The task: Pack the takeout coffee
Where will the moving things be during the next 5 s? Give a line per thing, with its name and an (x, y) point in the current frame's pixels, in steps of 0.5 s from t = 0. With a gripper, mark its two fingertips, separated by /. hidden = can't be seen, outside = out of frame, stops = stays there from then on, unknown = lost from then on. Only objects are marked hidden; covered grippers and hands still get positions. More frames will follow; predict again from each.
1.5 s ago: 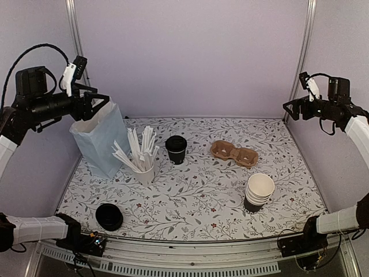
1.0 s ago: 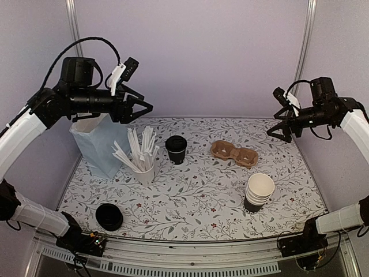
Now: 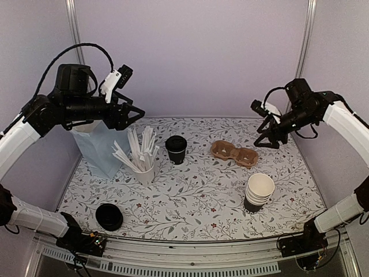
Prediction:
stack of paper cups: (258, 193) (259, 192) (260, 190) (267, 179) (280, 158) (282, 155) (281, 155) (281, 155) (281, 155) (283, 150) (288, 141)
black paper cup with white inside: (259, 189) (261, 187) (262, 185) (269, 174) (282, 154) (283, 150) (283, 151) (283, 151) (283, 150) (285, 145) (289, 136)
robot's left gripper: (132, 103)/(144, 114) (137, 108)/(148, 119) (140, 110)/(151, 120) (146, 110)/(156, 121) (149, 113)/(158, 124) (151, 115)/(160, 125) (153, 116)/(162, 126) stops
robot's right gripper: (255, 145)/(259, 132) (260, 175)/(261, 162) (262, 177)/(262, 173) (270, 164)/(270, 164) (287, 143)/(287, 143) (284, 144)/(290, 139) (282, 138)/(286, 132) (280, 148)/(284, 143) (280, 149)/(282, 147) (283, 144)/(283, 144) (288, 136)/(288, 135)

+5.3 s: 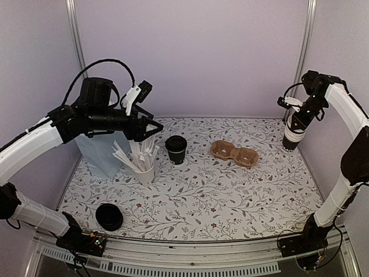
stack of paper cups: (293, 134) (289, 142) (287, 148) stops
black paper cup with white inside: (295, 129) (287, 123) (276, 122) (251, 143) (226, 165) (211, 178) stops
robot's left gripper: (153, 118)/(163, 128) (154, 119)/(163, 129) (150, 120)/(160, 130) (136, 127)/(145, 136) (133, 167)/(142, 176) (118, 191)/(130, 197) (94, 204)/(108, 204) (96, 206)/(104, 206) (97, 206)/(104, 207) (99, 207)/(109, 208) (101, 207)/(106, 207)
robot's right gripper: (293, 128)/(293, 128) (296, 125)/(296, 125) (271, 124)/(271, 124) (223, 174)/(223, 174) (214, 180)/(213, 180) (215, 184)/(213, 178) (220, 172)/(219, 164) (217, 170)/(216, 162) (217, 171)/(216, 163) stops

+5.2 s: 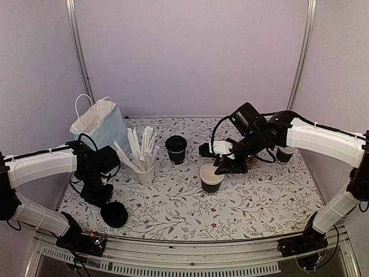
black cup lid: (113, 212) (114, 213) (114, 213) (113, 207) (114, 207) (114, 200) (113, 190) (119, 170) (152, 127) (182, 106) (185, 101)
stack of black lids: (114, 215) (115, 215) (115, 214) (114, 210) (115, 210) (116, 208) stops
robot's left gripper: (102, 207)/(105, 207) (99, 202)/(109, 203) (102, 211)/(107, 211) (101, 205)/(101, 205) (97, 200)/(105, 201) (104, 203)/(108, 204) (104, 196)/(105, 196) (108, 173)/(108, 173) (147, 131)/(147, 131) (178, 107)/(178, 107) (183, 102)/(183, 102)
robot's right gripper: (216, 173)/(215, 166) (216, 174)/(215, 166) (216, 174)/(216, 166) (216, 175)/(215, 168) (216, 175)/(215, 168) (216, 175)/(216, 168) (217, 177)/(216, 169) (212, 170)/(211, 162) (205, 156)/(203, 142) (197, 123)/(196, 107) (194, 109)/(195, 91)

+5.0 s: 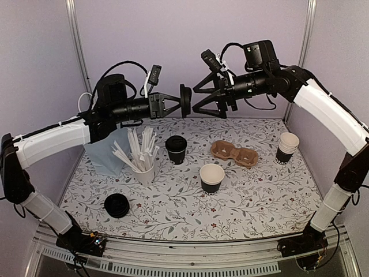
black paper cup with white inside: (212, 178) (212, 178) (212, 178) (212, 178) (212, 178) (212, 178) (212, 178) (212, 178) (212, 178) (214, 179) (219, 187)
black cup lid: (185, 101) (183, 100) (182, 98) (180, 98) (180, 98) (188, 101) (231, 108) (251, 113) (249, 116) (248, 116) (245, 129)
robot's left gripper: (183, 102)/(183, 102) (184, 101)/(184, 101) (184, 100)/(184, 100) (183, 100)/(183, 100) (183, 101)/(183, 101) (181, 109)/(183, 106) (203, 127)/(211, 128) (206, 155)/(213, 158) (204, 164)/(210, 166) (206, 167)/(208, 168) (212, 176)/(213, 177)
robot's right gripper: (194, 109)/(195, 91) (182, 111)/(186, 91) (182, 109)/(185, 91) (181, 109)/(184, 91) (181, 105)/(186, 90) (186, 106)/(192, 94) (241, 110)/(249, 103) (250, 115)/(257, 108) (249, 119)/(256, 112) (248, 119)/(255, 112) (245, 132)/(248, 122)

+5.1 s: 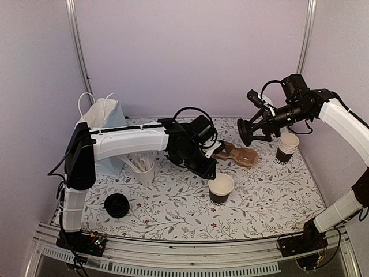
black cup lid: (244, 132) (231, 160) (223, 174) (222, 180) (221, 182) (221, 184) stops
robot's left gripper: (211, 177)/(215, 179) (199, 155)/(207, 158) (186, 157)/(195, 159) (175, 151)/(184, 152) (176, 150)/(185, 150) (175, 150)/(184, 151) (181, 146)/(190, 147) (203, 161)/(216, 164) (210, 169)/(221, 172) (209, 179)/(218, 182) (210, 180)/(218, 182)
robot's right gripper: (246, 136)/(248, 126) (234, 164)/(234, 150) (225, 180)/(224, 165) (224, 185)/(222, 170) (222, 187)/(220, 171) (223, 192)/(219, 173) (227, 185)/(223, 161) (248, 154)/(254, 141) (236, 170)/(239, 165) (228, 181)/(230, 177) (226, 183)/(227, 180)

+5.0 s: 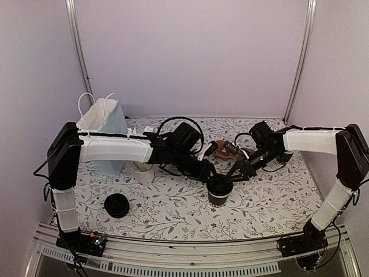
black paper cup with white inside: (219, 191) (220, 194) (219, 195) (219, 195) (218, 195) (217, 195) (216, 194) (215, 193) (212, 189) stops
black cup lid: (220, 185) (221, 188) (220, 189) (219, 189) (219, 189) (218, 188) (216, 188) (215, 187) (212, 183) stops
robot's left gripper: (210, 180)/(218, 182) (212, 182)/(220, 183) (210, 183)/(217, 184) (209, 183)/(217, 184) (209, 183)/(217, 184) (208, 183)/(216, 184) (207, 184)/(214, 185) (206, 183)/(213, 183) (202, 179)/(210, 180) stops
robot's right gripper: (226, 183)/(227, 180) (229, 190)/(230, 183) (228, 190)/(231, 184) (234, 194)/(236, 186) (231, 194)/(233, 187) (229, 194)/(232, 191) (228, 195)/(232, 194) (228, 191)/(231, 189) (230, 178)/(238, 173) (223, 190)/(226, 181) (220, 190)/(225, 182)

